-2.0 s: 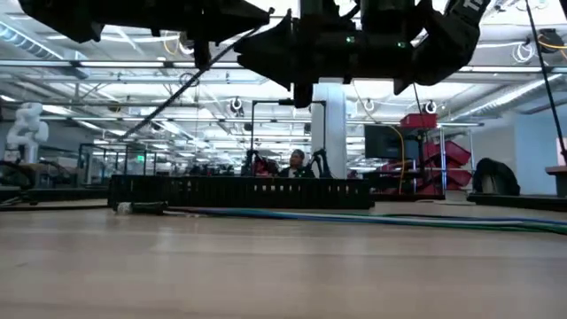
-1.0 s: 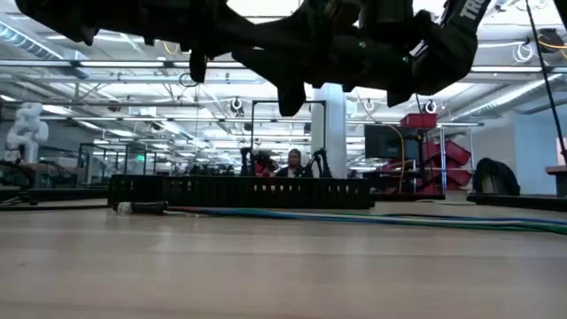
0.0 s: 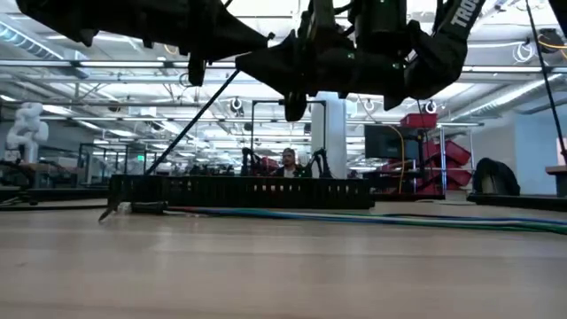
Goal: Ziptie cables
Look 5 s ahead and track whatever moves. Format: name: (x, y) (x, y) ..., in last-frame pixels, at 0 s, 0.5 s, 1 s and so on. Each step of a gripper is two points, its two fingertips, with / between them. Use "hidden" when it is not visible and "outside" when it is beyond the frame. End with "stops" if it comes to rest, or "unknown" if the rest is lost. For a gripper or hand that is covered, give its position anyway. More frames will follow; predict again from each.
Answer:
black zip tie: (184, 132) (234, 141) (276, 149) (281, 154) (276, 156) (270, 147) (273, 149) (276, 152) (271, 164) (265, 175) (260, 178)
multicolored cable bundle: (341, 218) (341, 218) (341, 218) (336, 219) (324, 220) (319, 220) (320, 220) (323, 219) (336, 211) (344, 209) (341, 217)
left gripper: (268, 43)/(267, 39) (249, 61)/(249, 53) (233, 91)/(234, 82) (205, 131)/(228, 125) (171, 129)/(204, 124) (150, 167)/(156, 163) (121, 218)/(134, 213) (140, 217)/(148, 213) (166, 188)/(174, 183) (189, 164)/(196, 160) (226, 142)/(231, 136)
right gripper: (237, 65)/(237, 59) (264, 82)/(264, 78) (287, 98)/(286, 94) (285, 113)/(283, 109) (278, 119)/(276, 115) (278, 105)/(276, 100) (280, 109)/(278, 104) (281, 111)/(279, 105) (274, 124)/(272, 119) (266, 143)/(264, 138) (258, 155)/(257, 150)

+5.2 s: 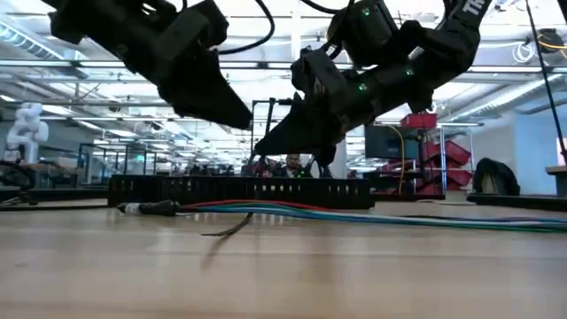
black zip tie: (260, 177) (259, 177) (258, 173) (255, 174) (249, 175) (246, 185) (243, 194) (242, 202) (246, 202) (293, 220) (338, 219)
multicolored cable bundle: (341, 216) (341, 216) (341, 216) (341, 217) (339, 218) (335, 219) (331, 219) (326, 220) (317, 220) (310, 217) (308, 216)
left gripper: (246, 128)/(252, 118) (260, 113)/(268, 99) (276, 123)/(277, 116) (275, 124)/(277, 119) (268, 136)/(270, 131) (261, 136)/(263, 131) (255, 135)/(256, 130) (250, 135)/(252, 130) (256, 138)/(258, 132) (299, 147)/(301, 140) (329, 125)/(331, 118)
right gripper: (257, 152)/(255, 147) (256, 151)/(254, 145) (255, 148)/(253, 143) (267, 156)/(264, 150) (296, 178)/(291, 171) (317, 183)/(312, 174) (339, 187)/(333, 177) (366, 202)/(356, 189) (418, 257)/(390, 242) (405, 257)/(378, 238) (369, 240)/(352, 222)

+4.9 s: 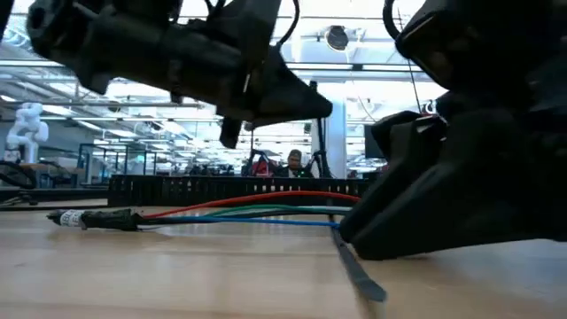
black zip tie: (331, 213) (363, 244) (357, 247) (332, 235) (328, 223) (333, 224) (327, 219) (277, 191) (225, 174) (210, 184) (215, 202)
multicolored cable bundle: (308, 214) (308, 222) (307, 222) (314, 213) (363, 218) (372, 237) (372, 237) (372, 237) (372, 237) (371, 238) (373, 233)
left gripper: (329, 113)/(330, 106) (330, 173)/(331, 166) (330, 179)/(333, 172) (337, 164)/(339, 156) (348, 143)/(349, 136) (344, 144)/(346, 137) (335, 128)/(337, 122) (278, 62)/(280, 56) (244, 81)/(246, 76) (235, 126)/(238, 121) (236, 154)/(240, 149)
right gripper: (361, 253)/(344, 233) (400, 191)/(383, 177) (469, 241)/(434, 222) (399, 232)/(378, 217) (358, 175)/(347, 171) (387, 167)/(373, 165) (375, 172)/(364, 164) (375, 170)/(356, 163) (427, 207)/(383, 188) (419, 220)/(361, 200) (417, 192)/(358, 185)

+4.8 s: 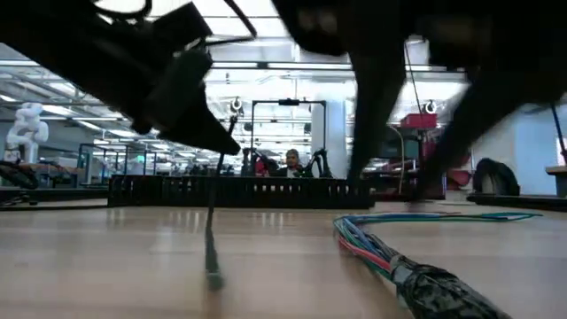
black zip tie: (213, 197) (220, 209) (227, 221) (234, 233) (229, 238) (225, 243) (222, 246) (227, 248) (231, 254) (222, 249) (201, 234)
multicolored cable bundle: (370, 238) (378, 225) (386, 212) (393, 199) (308, 198) (242, 204) (252, 235) (252, 235) (252, 235) (258, 229) (268, 218)
left gripper: (236, 153)/(239, 148) (237, 155)/(241, 150) (239, 157)/(242, 152) (240, 159)/(244, 154) (233, 157)/(237, 151) (225, 155)/(230, 149) (219, 158)/(224, 152) (220, 167)/(223, 161) (213, 177)/(217, 171) (219, 181)/(222, 175) (231, 173)/(234, 167)
right gripper: (418, 192)/(352, 184) (415, 192)/(367, 185) (412, 191)/(382, 185) (409, 191)/(398, 186) (254, 159)/(243, 153) (136, 139)/(125, 131) (173, 158)/(160, 148) (219, 183)/(195, 164) (236, 271)/(211, 254) (225, 271)/(206, 257) (255, 219)/(243, 211)

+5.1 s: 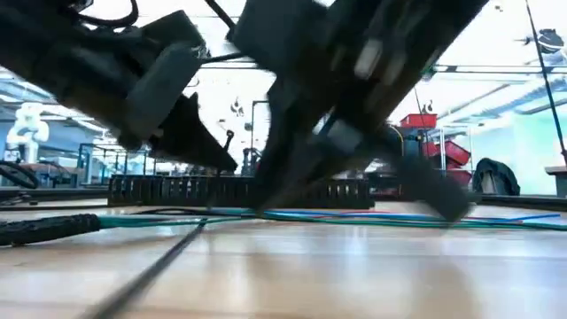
black zip tie: (197, 230) (350, 235) (416, 257) (403, 260) (390, 260) (397, 260) (405, 260) (410, 238) (414, 203) (412, 189) (402, 208)
multicolored cable bundle: (270, 216) (274, 219) (275, 229) (266, 235) (261, 240) (261, 241) (261, 241) (265, 227) (271, 202) (275, 191) (275, 200)
left gripper: (233, 171)/(237, 165) (301, 199)/(304, 193) (367, 213)/(372, 205) (377, 214)/(382, 206) (381, 218)/(386, 209) (385, 213)/(390, 204) (388, 208)/(394, 199) (388, 192)/(393, 183) (385, 169)/(389, 160) (375, 144)/(379, 135) (354, 117)/(359, 107)
right gripper: (260, 209)/(251, 201) (438, 194)/(428, 187) outside outside outside outside outside outside outside outside outside

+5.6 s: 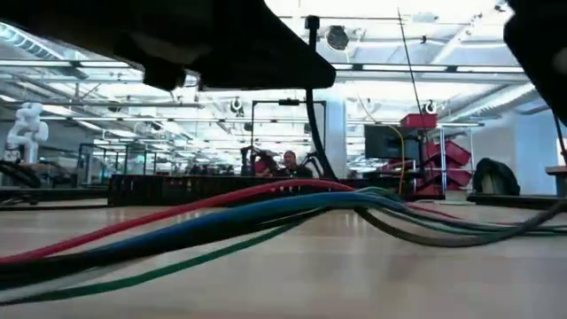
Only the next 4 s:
black zip tie: (390, 230) (420, 263) (416, 257) (413, 256) (410, 255) (406, 254) (395, 251) (379, 248) (369, 250)
multicolored cable bundle: (275, 211) (270, 250) stops
left gripper: (330, 84)/(334, 74) (384, 118)/(390, 107) (372, 122)/(377, 113) (369, 124)/(373, 115) (366, 127)/(370, 117) (363, 128)/(367, 119) (363, 131)/(367, 122) (358, 138)/(363, 129) (350, 142)/(354, 133)
right gripper: (565, 159)/(565, 146) (445, 86)/(447, 68) (444, 115)/(443, 102) (440, 112)/(440, 97) (436, 109)/(437, 93) (427, 110)/(428, 93) (404, 109)/(405, 93) (385, 97)/(386, 82) (369, 105)/(370, 90)

